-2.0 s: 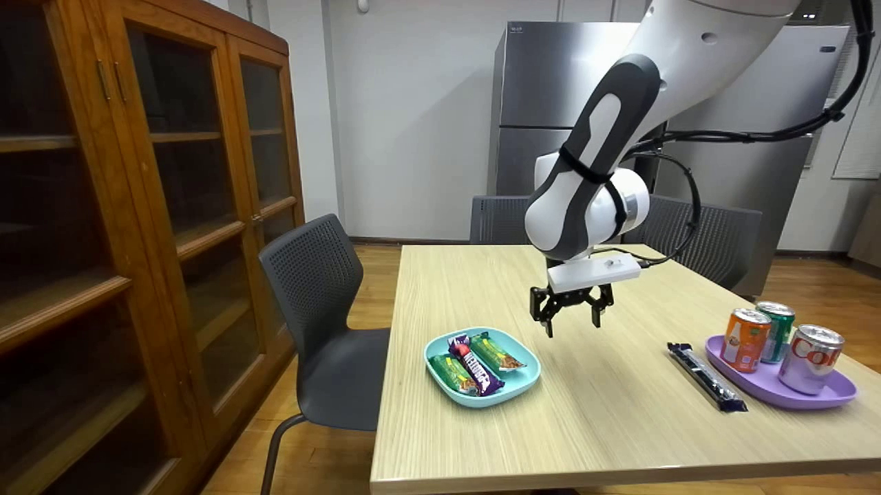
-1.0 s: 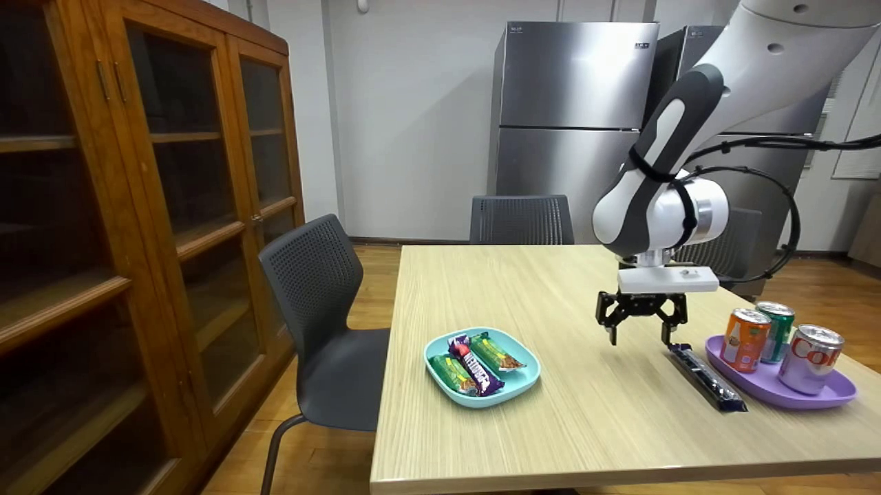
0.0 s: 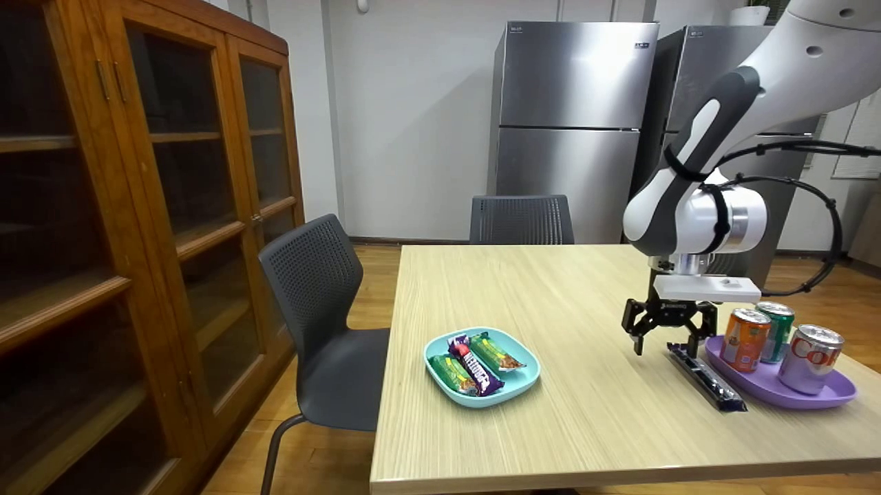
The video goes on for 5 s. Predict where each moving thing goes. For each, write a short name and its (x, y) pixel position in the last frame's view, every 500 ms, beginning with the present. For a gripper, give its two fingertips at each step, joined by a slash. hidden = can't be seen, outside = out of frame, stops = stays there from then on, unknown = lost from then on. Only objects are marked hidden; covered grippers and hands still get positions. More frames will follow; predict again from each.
black wrapped snack bar: (706, 377) (706, 377) (706, 377) (706, 377) (706, 377) (705, 377) (700, 376) (690, 374) (674, 366) (656, 358) (628, 340)
gripper: (688, 355)/(641, 354) (697, 362)/(648, 361) (714, 364)/(663, 362) (719, 368)/(667, 366) (720, 372)/(668, 370) (713, 373)/(663, 371) (706, 371)/(657, 370) (693, 373)/(660, 371) (675, 368)/(663, 368) (654, 356)/(643, 356) (624, 335)/(613, 336)

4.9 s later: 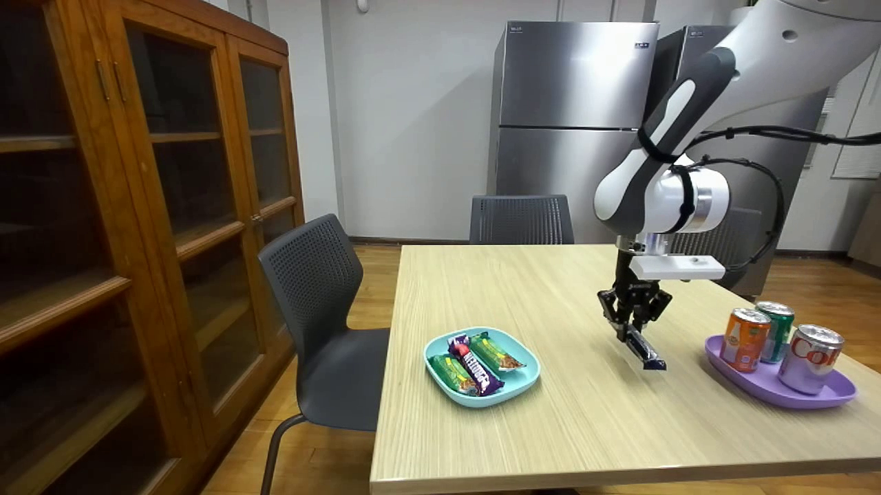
black wrapped snack bar: (637, 342) (602, 334) (567, 334) (534, 337) (515, 342) (506, 348) (499, 353) (495, 355) stops
gripper: (633, 339)/(622, 340) (595, 329)/(586, 331) (558, 327)/(549, 331) (525, 331)/(516, 335) (506, 334)/(497, 339) (497, 339)/(488, 344) (491, 345)/(482, 350) (497, 339)/(475, 351) (505, 328)/(471, 344) (513, 310)/(479, 326) (529, 288)/(495, 301)

